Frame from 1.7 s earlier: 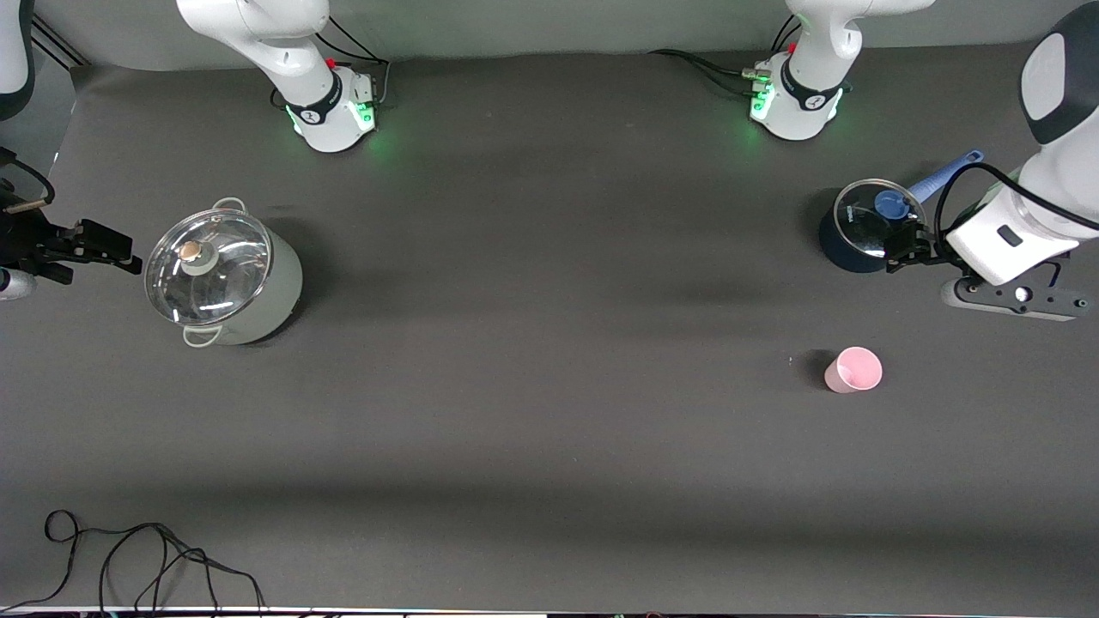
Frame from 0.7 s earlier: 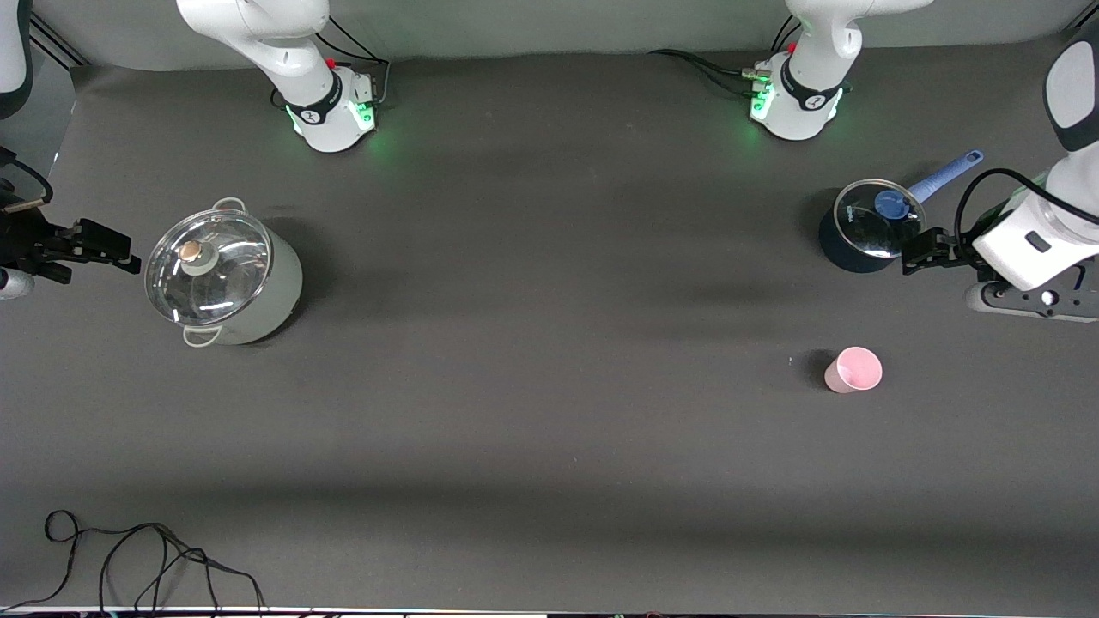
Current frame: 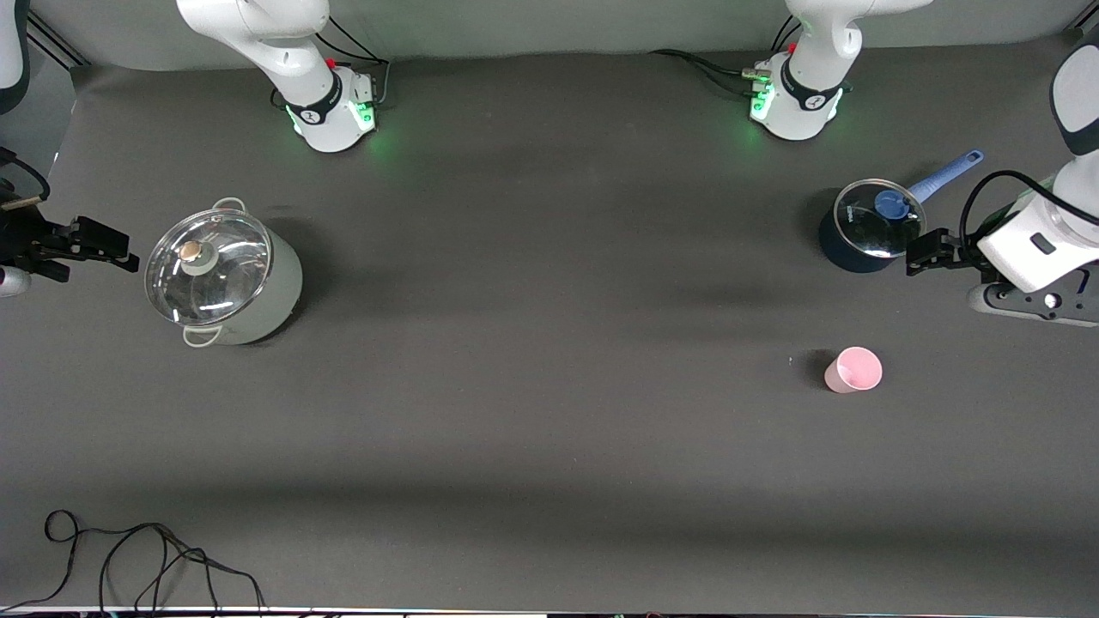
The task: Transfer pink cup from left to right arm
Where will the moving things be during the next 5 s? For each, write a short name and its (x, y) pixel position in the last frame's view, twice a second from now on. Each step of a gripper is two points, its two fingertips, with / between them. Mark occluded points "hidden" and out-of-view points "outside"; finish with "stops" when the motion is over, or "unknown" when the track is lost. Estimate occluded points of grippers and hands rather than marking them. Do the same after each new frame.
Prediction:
robot's left gripper: (910, 269)/(979, 278) (930, 274)/(997, 293) (974, 285)/(1032, 321) (1002, 302)/(1043, 350) (976, 327)/(996, 378) (927, 334)/(938, 384) (905, 336)/(917, 383) (890, 343)/(902, 388) (873, 349)/(886, 394) (846, 352)/(858, 397) (828, 360)/(840, 405)
robot's right gripper: (70, 275)/(134, 266) (68, 275)/(133, 266) (64, 274)/(129, 265) (59, 274)/(125, 265) (51, 273)/(118, 265) stops

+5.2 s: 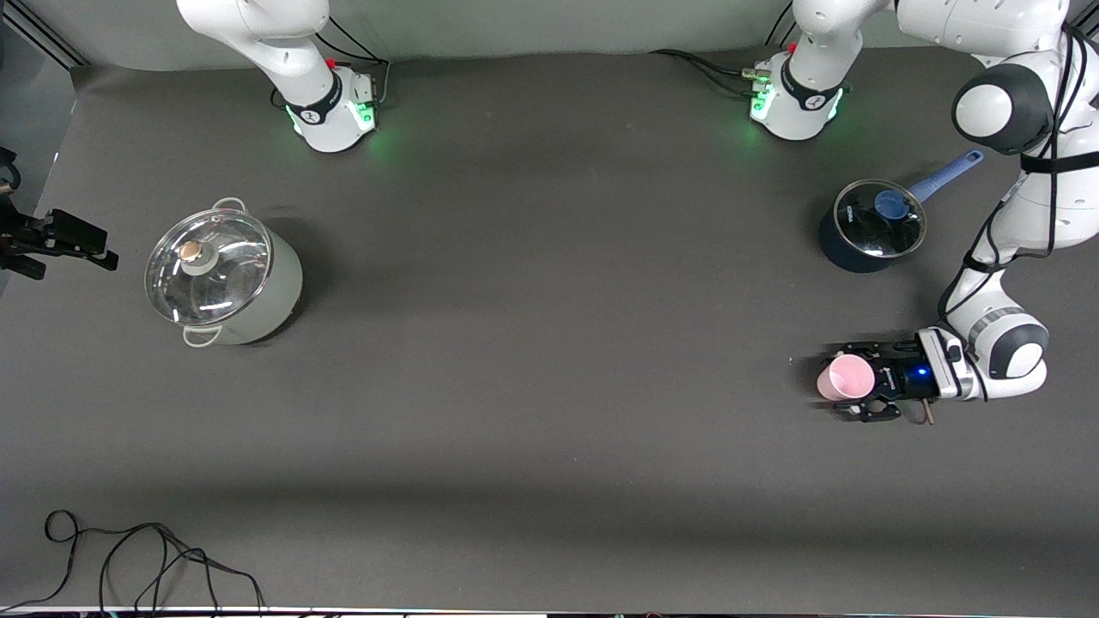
pink cup: (847, 378) (820, 393) (721, 441) (626, 464) (514, 438) (444, 378) (420, 349) (412, 336) stops
robot's left gripper: (824, 364)/(835, 405) (796, 380)/(805, 414) (698, 429)/(708, 466) (597, 458)/(614, 501) (487, 436)/(511, 478) (410, 375)/(436, 415) (383, 338)/(411, 378) stops
robot's right gripper: (46, 273)/(113, 265) (44, 272)/(111, 265) (29, 252)/(88, 266) (53, 223)/(83, 262) (64, 225)/(95, 263) (97, 232)/(136, 267) (124, 237)/(172, 268) (175, 240)/(230, 271) (229, 261)/(283, 297) (286, 278)/(340, 310) (348, 276)/(403, 306)

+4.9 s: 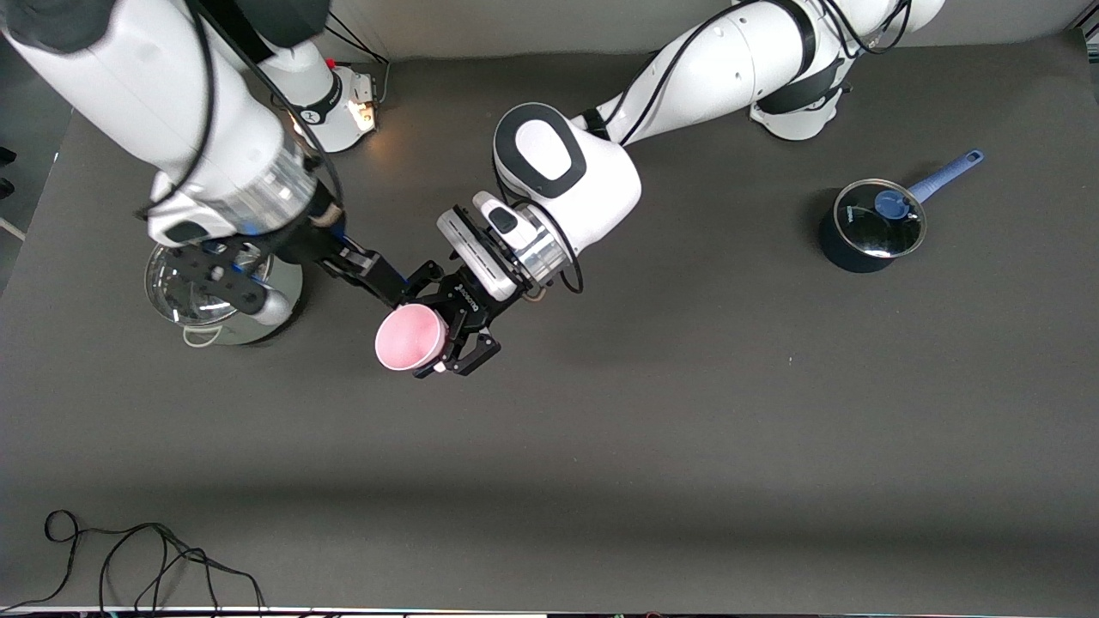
pink cup: (412, 336) (412, 337) (412, 338) (410, 336) (408, 333) (406, 340) (279, 365) (153, 391) (54, 407) (61, 419) (154, 439)
robot's left gripper: (385, 339)/(412, 378) (385, 339)/(412, 378) (385, 340)/(412, 379) (381, 334)/(407, 373) (381, 335)/(407, 374) (389, 335)/(427, 388) (408, 357)/(441, 414) (535, 393)/(558, 453) (676, 366)/(681, 423) (832, 329)/(826, 382) (958, 303)/(967, 364)
robot's right gripper: (342, 273)/(397, 303) (359, 293)/(413, 324) (358, 303)/(407, 333) (384, 319)/(391, 324) (387, 322)/(389, 323) (389, 326)/(390, 327) (354, 359)/(355, 360) (176, 396)/(177, 397) outside (22, 427)/(24, 427) (137, 442)/(139, 442)

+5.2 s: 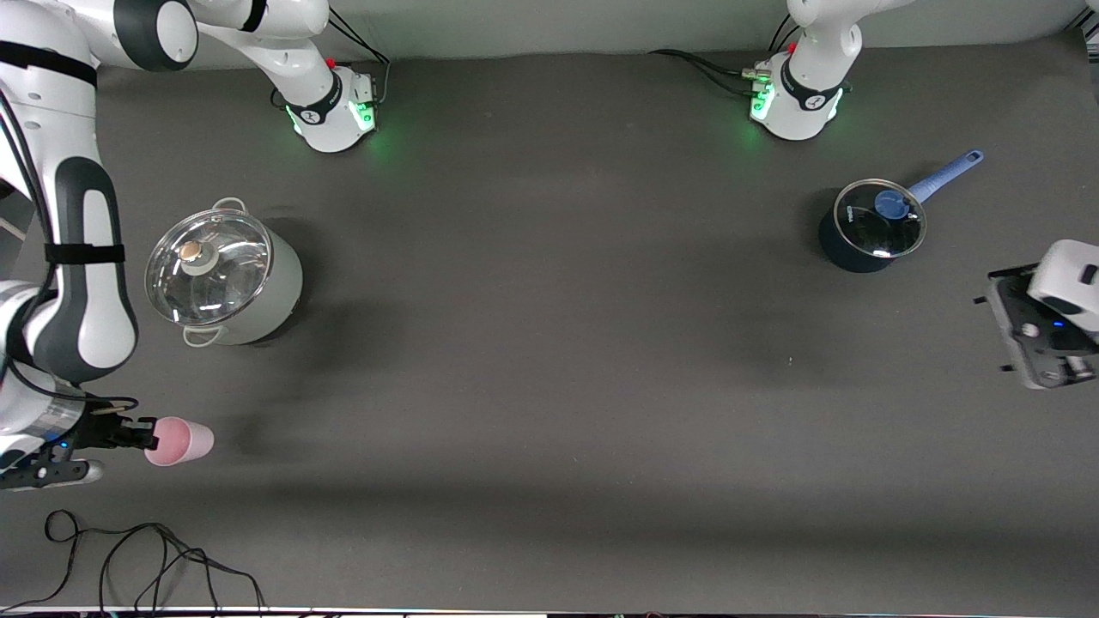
pink cup: (179, 441) (206, 450) stops
robot's left gripper: (981, 303)/(1006, 365) (985, 321)/(1053, 353) (963, 320)/(1028, 323) (950, 301)/(1015, 297) (925, 291)/(993, 290) (942, 288)/(1013, 289) (927, 289)/(998, 293) (903, 289)/(976, 298) (905, 301)/(977, 311) (908, 304)/(983, 316) (896, 292)/(970, 305)
robot's right gripper: (151, 445)/(153, 444) (181, 455)/(182, 455) (176, 454)/(191, 453) (145, 446)/(194, 438) (102, 420)/(154, 405) (56, 358)/(113, 342) (79, 302)/(143, 297) (76, 285)/(137, 283) (66, 286)/(126, 285) (76, 282)/(135, 285) (69, 274)/(132, 279)

